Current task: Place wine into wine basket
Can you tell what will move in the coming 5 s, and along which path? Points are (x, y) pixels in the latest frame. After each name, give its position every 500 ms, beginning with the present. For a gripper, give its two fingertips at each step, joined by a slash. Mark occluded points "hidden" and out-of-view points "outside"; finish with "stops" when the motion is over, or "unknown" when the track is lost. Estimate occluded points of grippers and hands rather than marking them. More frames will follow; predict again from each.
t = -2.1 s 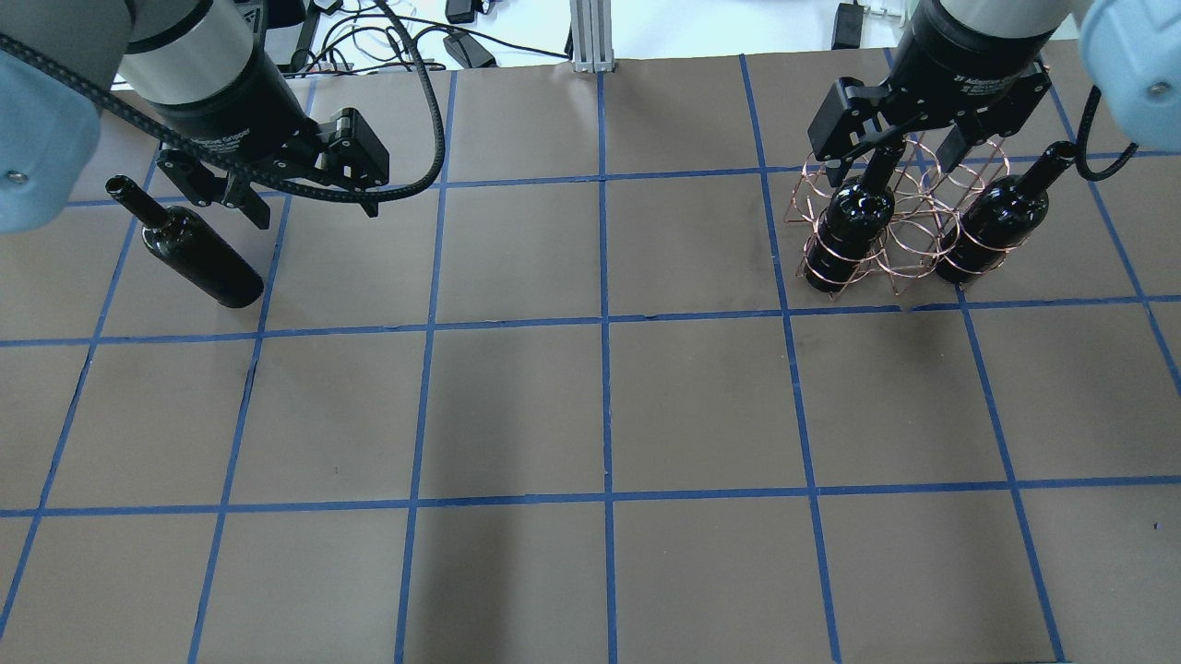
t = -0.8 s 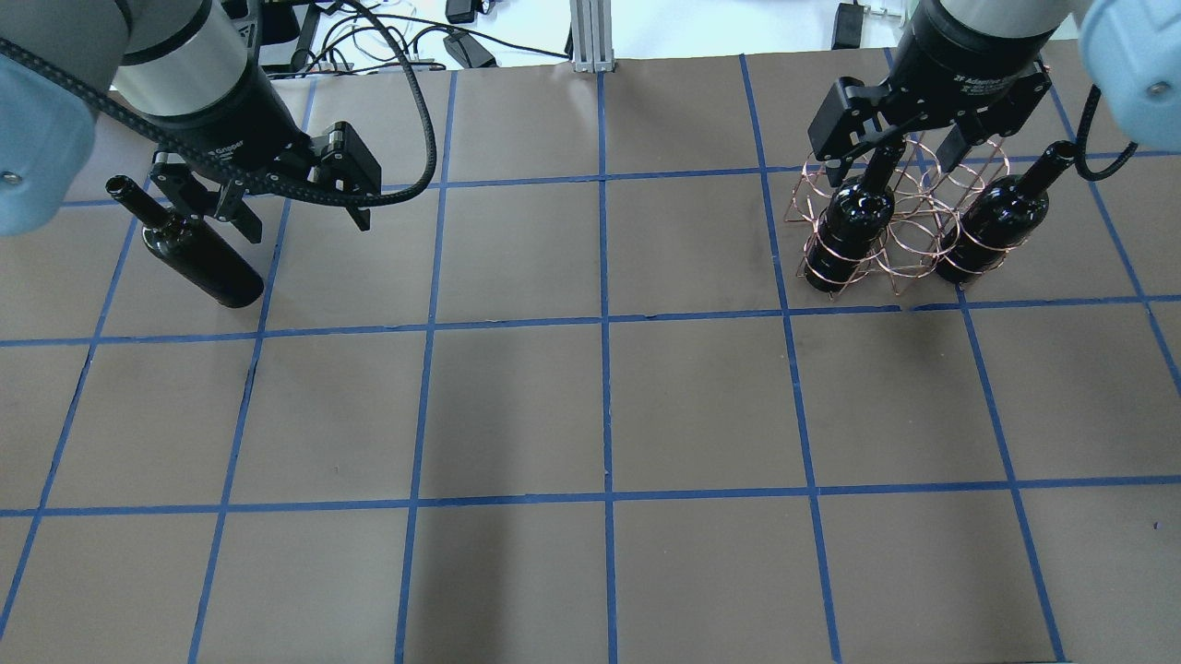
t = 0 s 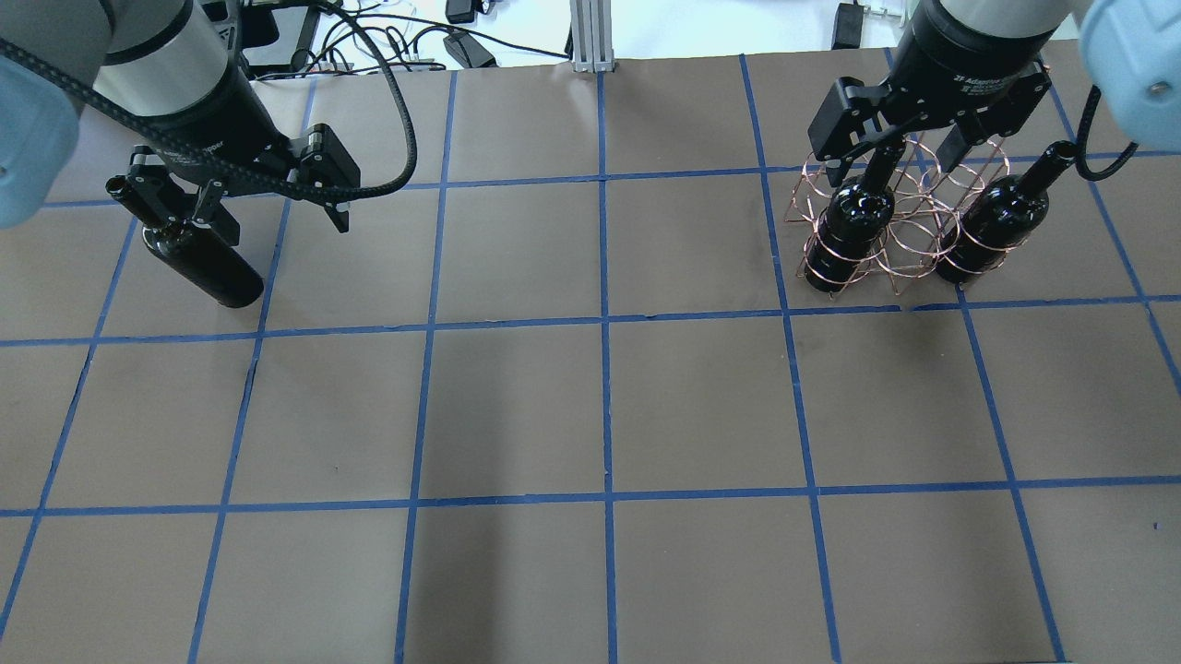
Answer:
robot's left gripper: (240, 236)/(340, 224) (143, 207)/(241, 198) (13, 173)/(107, 167) (39, 168)/(122, 164) (82, 179)/(156, 174) (109, 194)/(167, 189) (121, 199)/(166, 195) (135, 203)/(159, 201) (133, 206)/(156, 204) (127, 207)/(154, 206) (106, 207)/(165, 202)

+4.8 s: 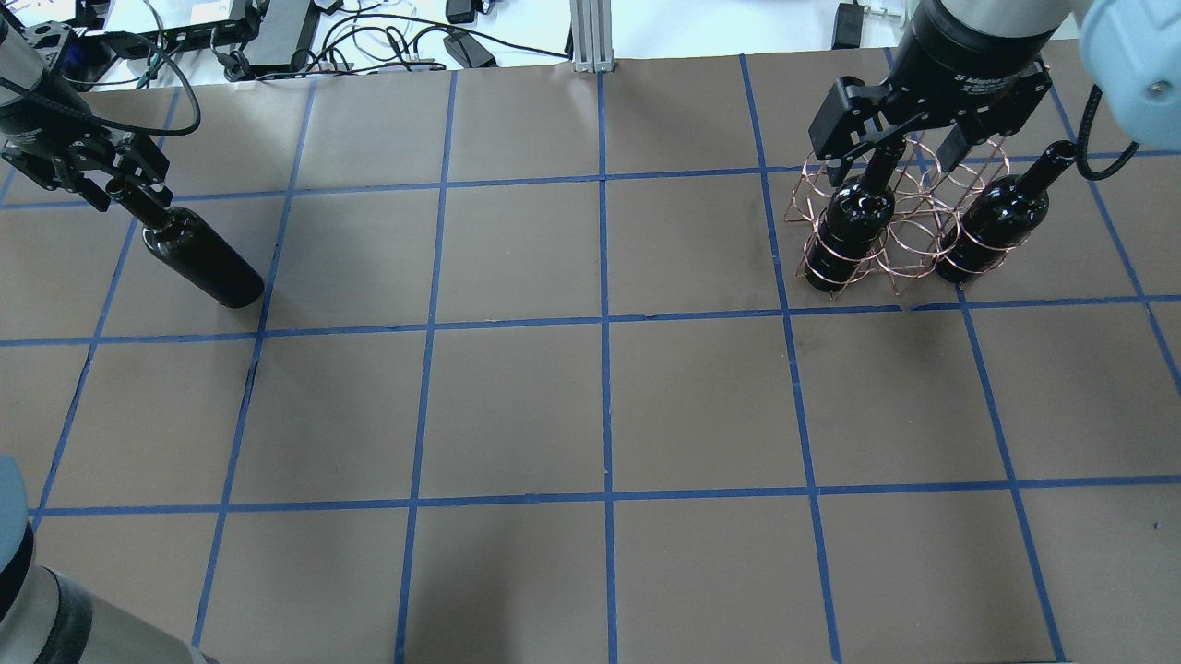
dark wine bottle: (196, 249) (196, 249) (196, 247) (196, 245) (196, 247) (196, 249) (196, 249) (195, 250) (194, 251) (242, 247) (356, 267)
robot's left gripper: (113, 206)/(161, 203) (115, 214)/(161, 210) (136, 222)/(147, 221) (135, 215)/(138, 215) (117, 215)/(152, 213) (93, 204)/(164, 199) (107, 203)/(160, 199) (117, 207)/(158, 204) (126, 211)/(152, 210) (170, 200)/(197, 198) (306, 220)/(334, 218)

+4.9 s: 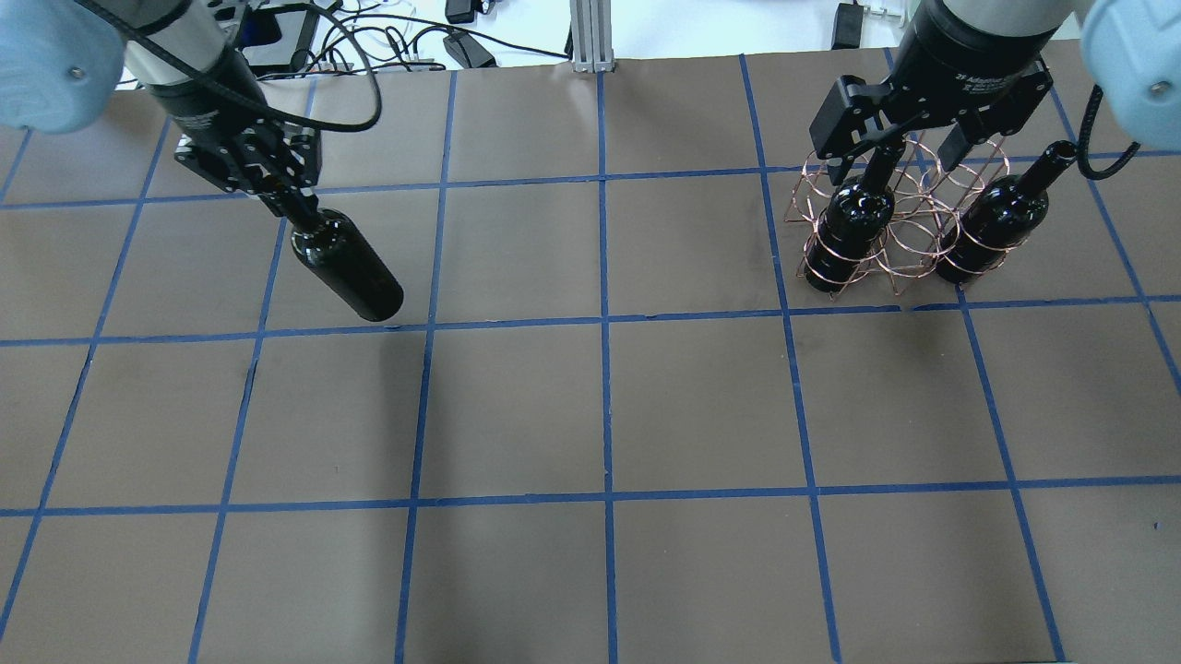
dark wine bottle: (340, 258) (459, 325) (519, 363) (557, 391) (564, 400) stops
robot's left gripper: (286, 213)/(314, 211) (421, 280)/(450, 282) (502, 329)/(532, 333) (531, 351)/(561, 356) (534, 359)/(566, 363) (492, 324)/(579, 334) (376, 208)/(468, 201) (172, 158)/(268, 147) (118, 177)/(215, 164) (128, 212)/(225, 198) (133, 229)/(229, 216)
robot's right gripper: (837, 175)/(941, 163) (837, 175)/(941, 163) (840, 175)/(944, 162) (841, 175)/(945, 163) (841, 175)/(945, 163) (841, 175)/(945, 163) (833, 173)/(937, 163) (779, 187)/(885, 183) (658, 237)/(765, 241) (578, 270)/(679, 277) (540, 284)/(638, 290)

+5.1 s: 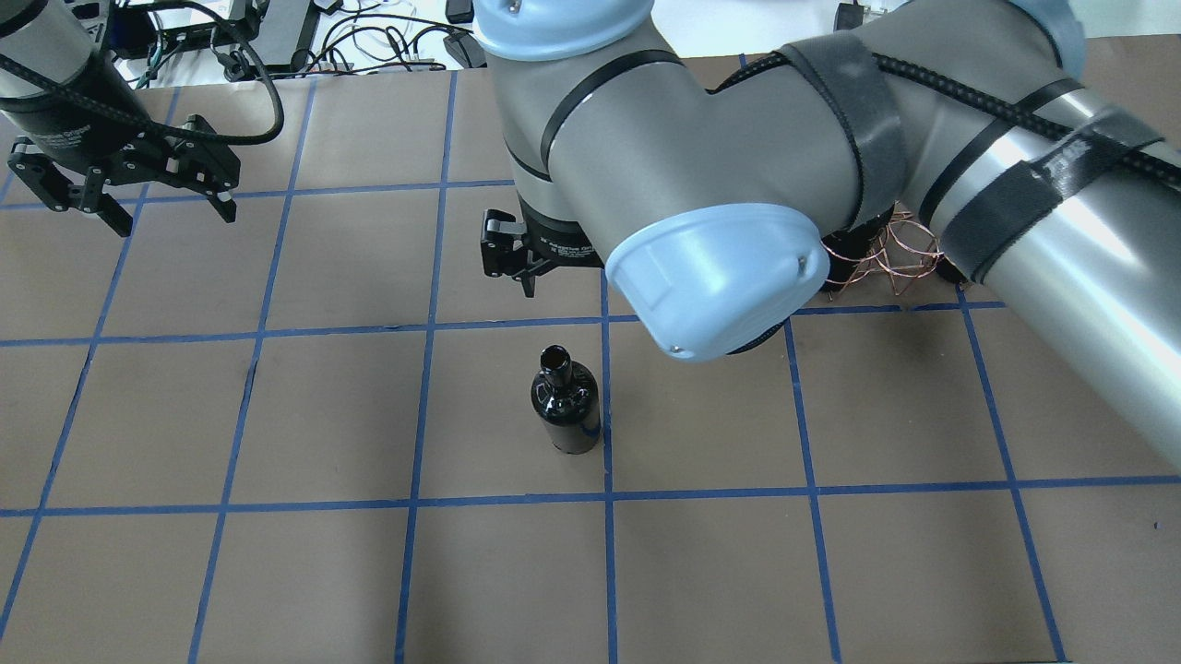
dark wine bottle: (567, 402) (567, 402) (567, 402) (567, 402) (567, 402) (567, 402) (566, 400) (564, 397) (568, 391) (622, 356) (776, 300)
robot's left gripper: (132, 229)/(229, 216) (128, 238)/(226, 225) (130, 252)/(228, 239) (129, 255)/(227, 242) (129, 256)/(227, 242) (131, 260)/(228, 247) (136, 269)/(232, 256) (143, 269)/(239, 254) (147, 268)/(242, 254) (148, 265)/(243, 252) (175, 249)/(272, 240)
robot's right gripper: (538, 285)/(636, 291) (534, 289)/(631, 296) (530, 307)/(623, 310) (529, 348)/(617, 348) (534, 360)/(617, 359) (535, 362)/(606, 361) (534, 370)/(587, 371) (539, 373)/(582, 373) (544, 363)/(574, 363) (587, 324)/(619, 326) (773, 260)/(810, 260)

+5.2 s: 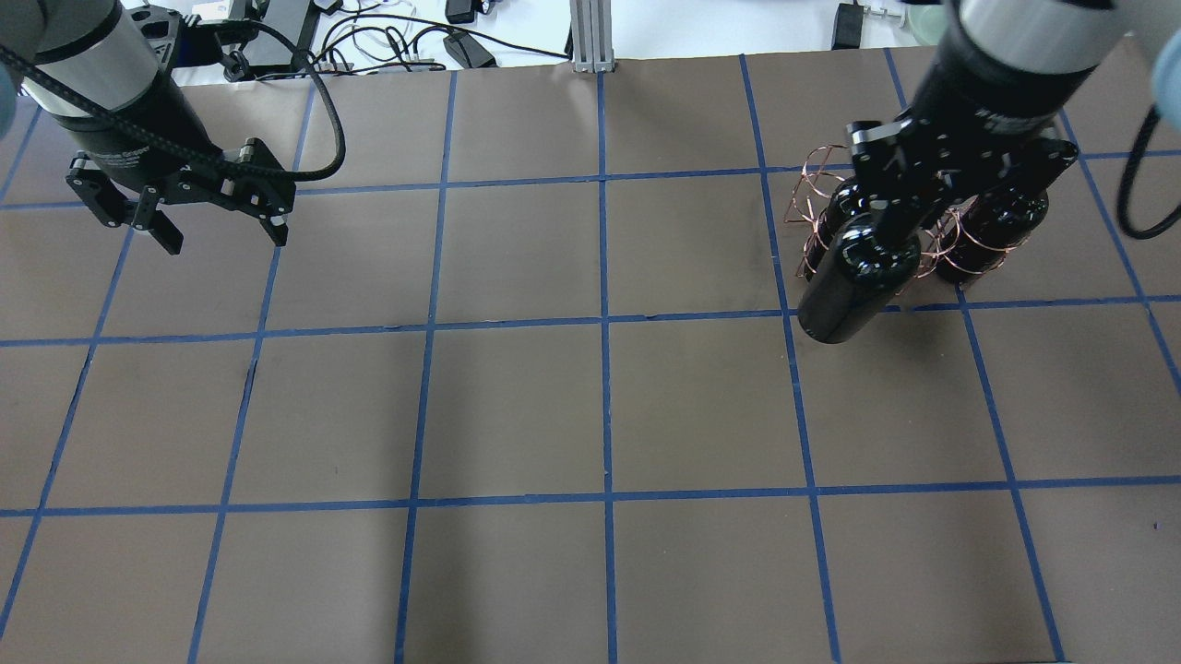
dark wine bottle: (864, 271) (913, 223) (963, 176) (1002, 138) (988, 146) (975, 154) (966, 160) (962, 166) (961, 168) (959, 173) (956, 178)
robot's left gripper: (183, 247)/(280, 239) (201, 248)/(297, 242) (209, 248)/(305, 243) (212, 249)/(308, 243) (221, 248)/(316, 240) (236, 259)/(331, 249) (241, 272)/(335, 264) stops
robot's right gripper: (879, 220)/(919, 220) (1042, 143)/(1084, 142) (1075, 88)/(1115, 89) (1050, 71)/(1087, 76) (1036, 85)/(1072, 89) (1020, 90)/(1054, 95) (1009, 100)/(1043, 105) (1006, 105)/(1039, 109) (1000, 108)/(1033, 112) (1004, 114)/(1036, 118) (1001, 118)/(1033, 122)

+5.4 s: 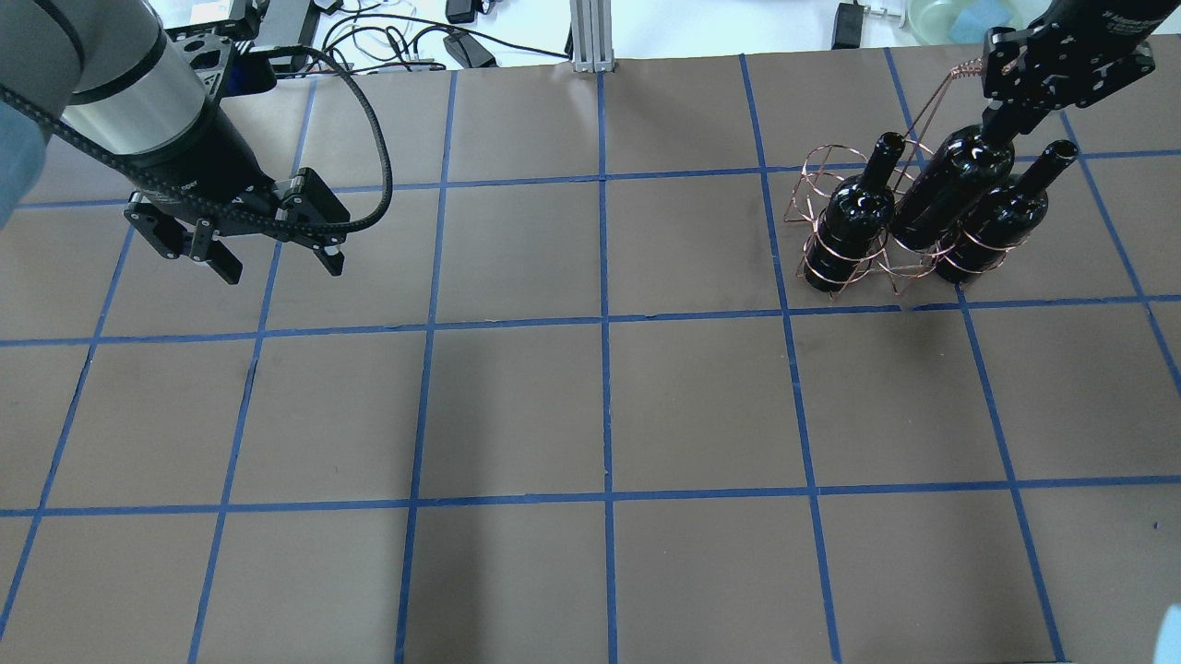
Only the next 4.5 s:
dark wine bottle: (954, 183) (944, 197) (934, 212) (928, 222) stops
robot's right gripper: (995, 120)/(1027, 124) (982, 133)/(1012, 136) (968, 152)/(997, 155) (961, 164)/(990, 168) (959, 144)/(1036, 152) (925, 111)/(1024, 120) (767, 141)/(867, 160) (643, 200)/(741, 223) (606, 218)/(704, 246) (636, 192)/(738, 210)

